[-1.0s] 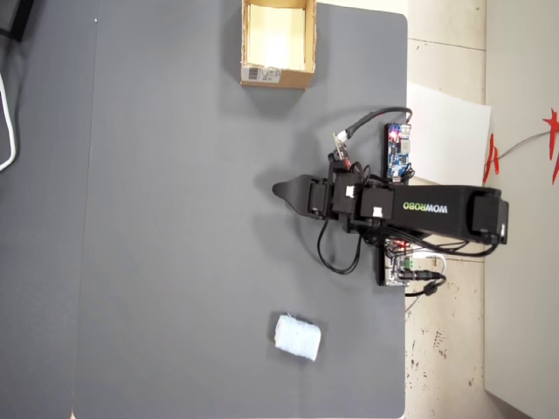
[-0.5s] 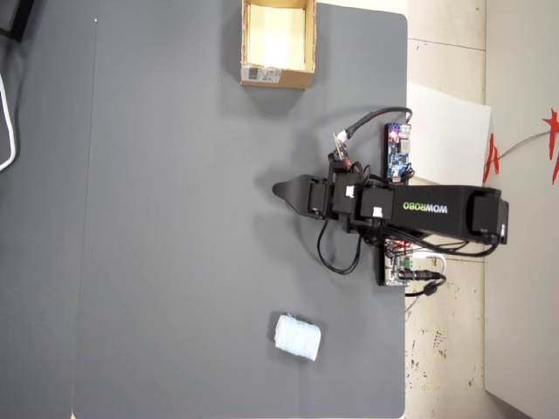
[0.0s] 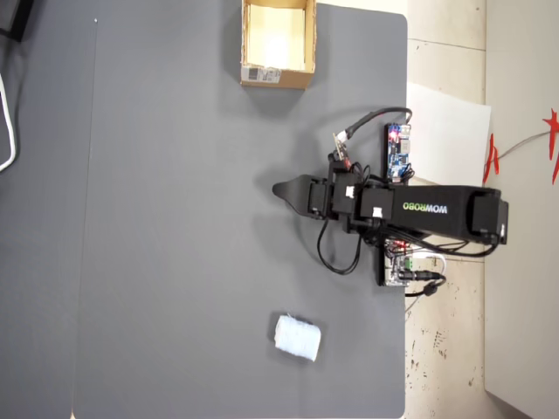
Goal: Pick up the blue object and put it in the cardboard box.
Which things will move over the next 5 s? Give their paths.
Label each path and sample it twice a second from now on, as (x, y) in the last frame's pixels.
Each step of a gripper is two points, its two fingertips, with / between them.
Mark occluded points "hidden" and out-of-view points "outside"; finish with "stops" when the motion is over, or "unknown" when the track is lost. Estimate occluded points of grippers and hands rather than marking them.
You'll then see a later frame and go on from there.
black robot gripper: (273, 189)/(276, 190) (273, 189)/(276, 190) (272, 192)/(275, 193) (271, 195)/(274, 196) (273, 216)/(276, 216) (279, 263)/(284, 244) (285, 310)/(292, 273) (289, 340)/(298, 295) (291, 344)/(299, 305) (292, 349)/(301, 316) (280, 341)/(293, 315)

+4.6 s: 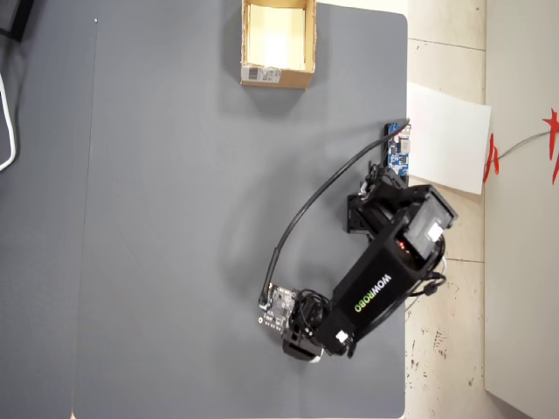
light blue thread spool: (298, 337) (288, 330) (279, 323) (266, 250) (250, 133) (258, 52) (266, 31) stops
black robot gripper: (293, 350)/(301, 318) (277, 339)/(290, 314) (261, 328)/(280, 311) (252, 244)/(270, 240) (248, 111)/(260, 125) (262, 22)/(271, 58) (273, 4)/(279, 46) (252, 20)/(265, 66) (239, 111)/(252, 135) (252, 196)/(257, 196) (269, 205)/(273, 205)

